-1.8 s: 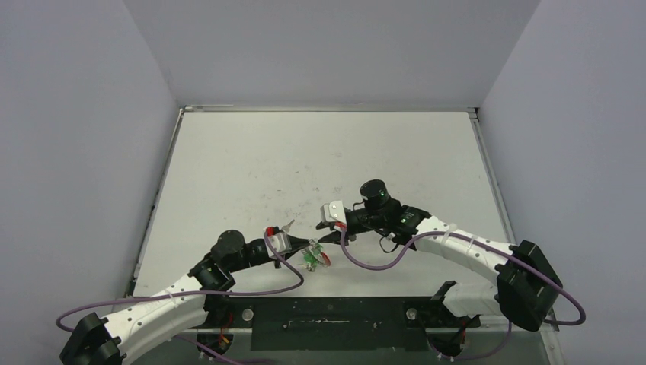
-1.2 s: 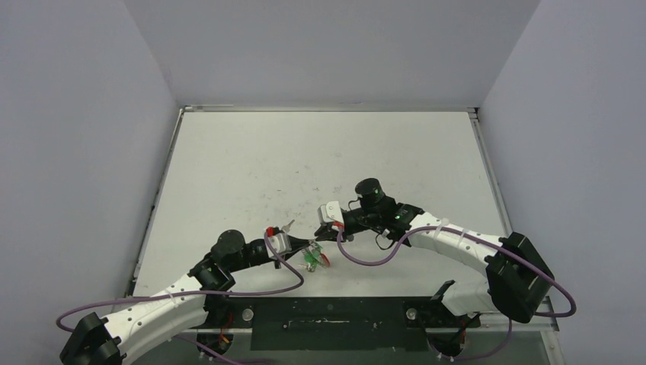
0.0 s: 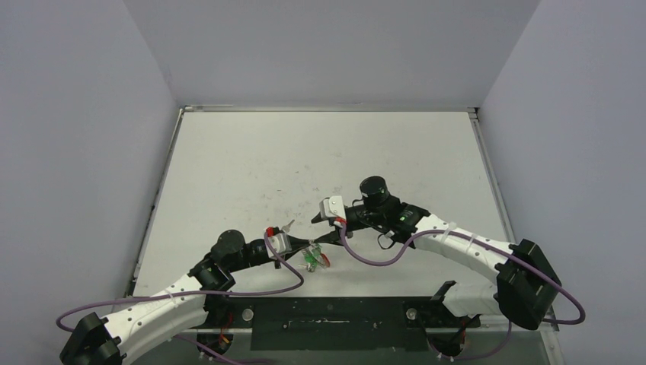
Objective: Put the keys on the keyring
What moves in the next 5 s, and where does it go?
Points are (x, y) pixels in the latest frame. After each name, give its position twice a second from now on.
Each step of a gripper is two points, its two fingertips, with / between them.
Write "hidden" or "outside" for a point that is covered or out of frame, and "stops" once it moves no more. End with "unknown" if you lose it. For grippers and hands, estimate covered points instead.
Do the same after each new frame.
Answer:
key with green tag: (311, 260) (309, 259) (308, 260) (302, 259) (315, 251) (319, 247) (318, 247) (317, 247) (315, 246) stops
robot's left gripper: (309, 241)/(310, 243) (309, 241)/(310, 243) (309, 241)/(310, 243) (309, 237)/(311, 243) (302, 229)/(307, 239) (307, 234)/(310, 244) (310, 233)/(312, 240) (309, 237)/(310, 239) (307, 235)/(308, 237) stops
robot's right gripper: (313, 240)/(311, 223) (311, 241)/(310, 235) (313, 244)/(313, 241) (314, 237)/(314, 234) (315, 234)/(315, 231) (314, 239)/(314, 237) (313, 240)/(313, 238) (312, 239)/(312, 236) (312, 235)/(312, 233) (311, 240)/(311, 238) (321, 245)/(324, 224)

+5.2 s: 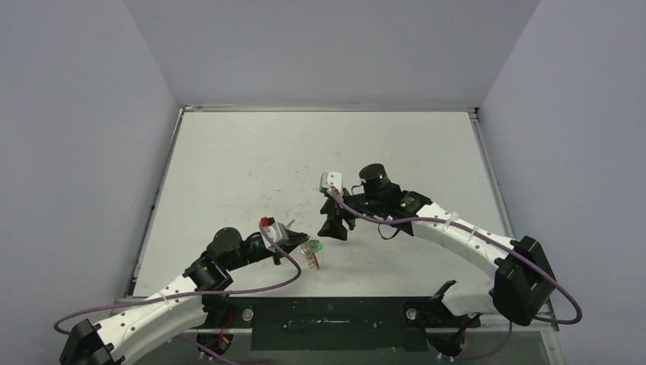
robot's right gripper: (318, 233)/(319, 213) (313, 233)/(313, 220) (313, 238)/(312, 227) (311, 244)/(310, 237) (311, 240)/(311, 238) (317, 241)/(317, 238) (315, 245)/(315, 243) (314, 246)/(314, 243) (314, 246)/(314, 244) (315, 246)/(315, 244) (316, 242)/(316, 238)

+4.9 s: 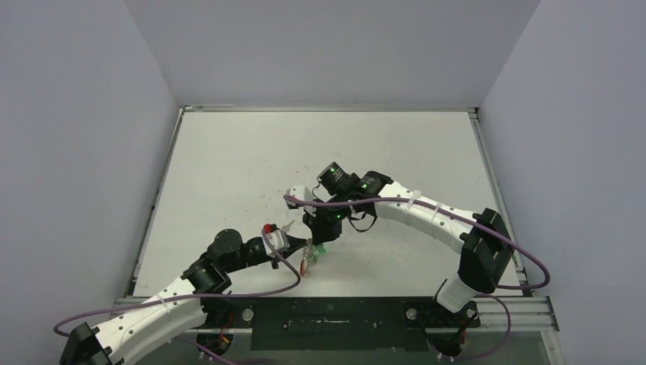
robot's right gripper: (314, 243)/(314, 240) (318, 245)/(318, 238) (313, 248)/(314, 235) (309, 247)/(310, 244) (309, 249)/(309, 246) (313, 255)/(314, 243) (318, 242)/(319, 223) (311, 239)/(310, 227) (307, 243)/(306, 238) (312, 238)/(311, 236) (319, 243)/(318, 241)

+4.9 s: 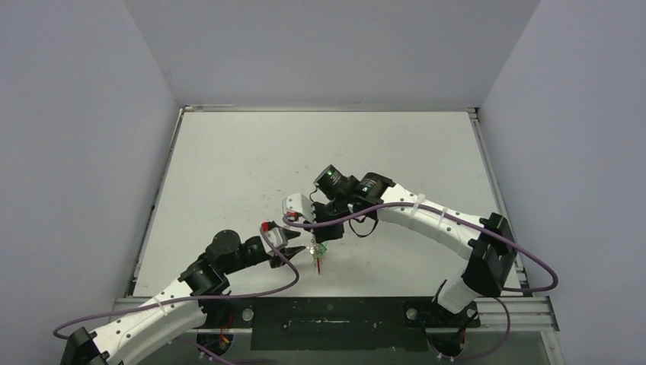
robot's left gripper: (301, 234)/(305, 245) (310, 234)/(313, 242) (314, 239)/(315, 242) (315, 238)/(317, 242) (313, 239)/(314, 241) (309, 235)/(313, 243) (311, 238)/(313, 244) (313, 239)/(313, 241) (307, 231)/(308, 233) stops
robot's right gripper: (317, 241)/(317, 238) (318, 245)/(318, 242) (317, 244)/(317, 241) (318, 244)/(318, 242) (317, 243)/(317, 240) (317, 240)/(317, 238) (316, 242)/(315, 239) (315, 242)/(315, 240) (324, 235)/(325, 222) (313, 233)/(313, 224) (308, 238)/(308, 235)

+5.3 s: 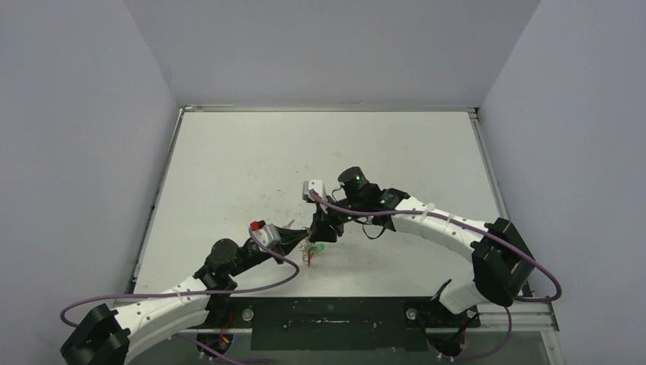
large metal keyring with red grip: (308, 249) (311, 250) (318, 245) (322, 240) (331, 236) (328, 237) (324, 239) stops
key with green tag: (317, 247) (316, 246) (320, 239) (325, 234) (339, 231) (338, 234) (334, 237) (332, 242) stops
robot's left gripper: (307, 230)/(308, 232) (307, 230)/(308, 232) (314, 227)/(315, 229) (322, 221)/(323, 223) (326, 195)/(339, 214) (296, 205)/(315, 215) (286, 229)/(303, 231) (287, 238)/(303, 239) (292, 245)/(302, 244) (307, 233)/(316, 234) (302, 226)/(312, 229)
robot's right gripper: (309, 240)/(310, 230) (320, 237)/(324, 208) (330, 220)/(346, 193) (337, 212)/(354, 189) (357, 195)/(382, 188) (350, 215)/(372, 212) (334, 229)/(343, 226) (340, 245)/(350, 243) (338, 239)/(351, 236) stops

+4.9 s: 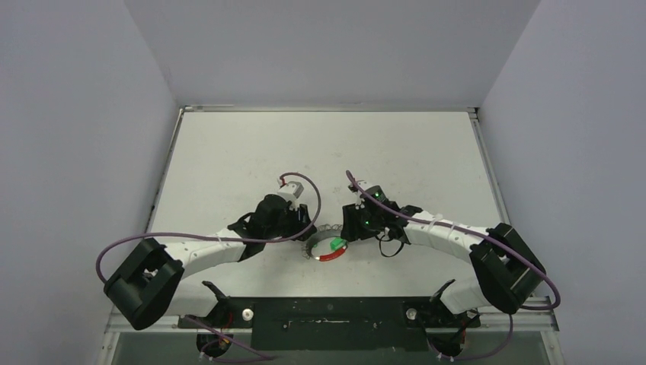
key with green tag: (337, 244) (322, 247) (321, 248) (323, 249) (324, 249) (324, 249) (324, 249) (324, 249) (324, 249) (328, 246) (334, 240)
robot's left gripper: (305, 226)/(315, 229) (289, 236)/(298, 238) (287, 235)/(296, 236) (290, 243)/(297, 243) (295, 236)/(303, 237) (290, 232)/(298, 234) (290, 231)/(298, 232) (290, 230)/(298, 232) (289, 228)/(297, 230) (291, 226)/(299, 230) (301, 227)/(306, 235)
robot's right gripper: (342, 236)/(354, 233) (326, 249)/(335, 245) (340, 225)/(350, 222) (332, 241)/(342, 238) (339, 239)/(349, 235) (336, 248)/(342, 243) (336, 247)/(340, 244) (339, 246)/(341, 244) (338, 246)/(341, 244) (339, 245)/(340, 243) (334, 235)/(335, 233)

